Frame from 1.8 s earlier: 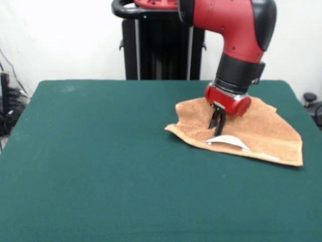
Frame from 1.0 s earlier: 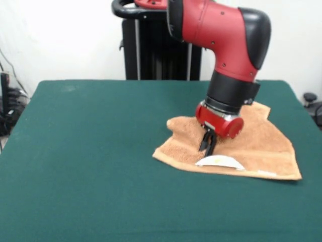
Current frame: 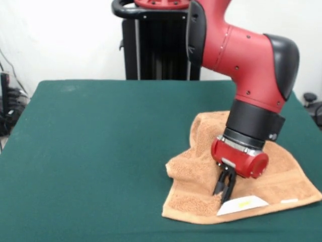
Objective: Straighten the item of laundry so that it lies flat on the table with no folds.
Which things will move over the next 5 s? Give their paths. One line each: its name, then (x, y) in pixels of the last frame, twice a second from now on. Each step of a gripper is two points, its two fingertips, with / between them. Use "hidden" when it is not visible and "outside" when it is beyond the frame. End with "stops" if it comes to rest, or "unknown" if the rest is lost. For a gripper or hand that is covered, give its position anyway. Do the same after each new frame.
orange towel: (237, 173) (237, 180) (238, 180) (241, 180) (240, 179) (237, 184) stops
gripper: (219, 203)/(219, 202) (233, 216)/(226, 211) (241, 222)/(226, 210) (255, 212)/(239, 199) (275, 195)/(256, 183) (276, 177)/(255, 166) (267, 171)/(246, 160) (234, 148)/(218, 138) (206, 151)/(194, 140) (188, 170)/(177, 159) (197, 174)/(185, 164)

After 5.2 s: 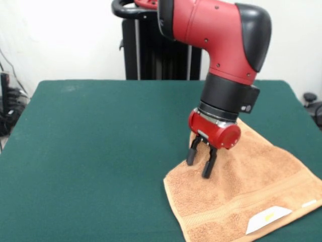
orange towel: (237, 184) (238, 183) (239, 181) (239, 180) (240, 187) (246, 199) (256, 203) (266, 192) (275, 177) (281, 164) (285, 155)
gripper: (201, 176)/(189, 166) (208, 178)/(196, 168) (206, 170)/(204, 168) (204, 166)/(204, 165) (203, 182)/(203, 182) (209, 207)/(209, 207) (216, 214)/(216, 214) (237, 200)/(237, 200) (257, 170)/(257, 170) (269, 165)/(258, 158) (279, 155)/(263, 147)

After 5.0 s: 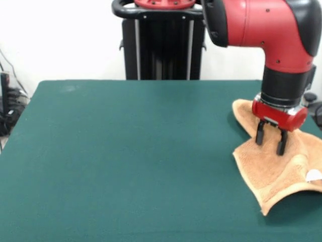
orange towel: (285, 155) (283, 157) (283, 158) (278, 160) stops
gripper: (279, 155)/(263, 147) (274, 153)/(259, 144) (270, 155)/(255, 146) (243, 141)/(229, 131) (211, 143)/(199, 132) (188, 180)/(179, 170) (206, 185)/(198, 174) (228, 175)/(218, 164) (231, 177)/(221, 166) (234, 179)/(224, 168) (233, 179)/(224, 168)

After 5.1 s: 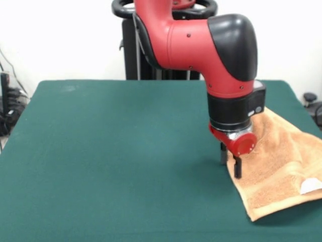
orange towel: (278, 161) (281, 159) (287, 155) (303, 149) (281, 153) (226, 158) (189, 159) (171, 158) (130, 153) (87, 143) (86, 141)
gripper: (237, 178)/(227, 167) (249, 169)/(238, 158) (253, 159)/(253, 159) (275, 150)/(275, 150) (266, 148)/(266, 148) (179, 134)/(179, 134) (141, 124)/(141, 124) (129, 124)/(129, 124) (80, 113)/(80, 113) (45, 93)/(45, 93) (51, 90)/(50, 88)

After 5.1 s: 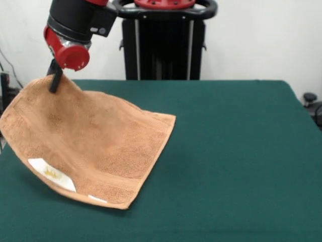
orange towel: (86, 141) (88, 150) stops
gripper: (51, 90)/(50, 88) (68, 96)/(62, 84) (85, 100)/(78, 90) (102, 122)/(95, 114) (149, 139)/(140, 130) (158, 151)/(148, 140) (117, 141)/(111, 129) (110, 142)/(105, 130) (98, 168)/(95, 157) (114, 174)/(110, 163) (107, 176)/(105, 165)

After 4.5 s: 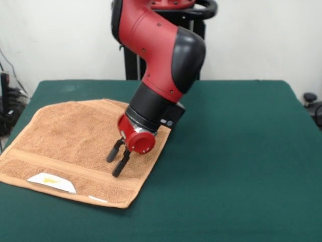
gripper: (112, 174)/(108, 163) (108, 176)/(105, 164) (117, 168)/(115, 155) (123, 157)/(123, 157) (132, 160)/(131, 157) (134, 166)/(130, 153) (131, 171)/(127, 158) (128, 170)/(126, 162) (127, 168)/(127, 168) (128, 169)/(127, 169) (133, 171)/(133, 171)

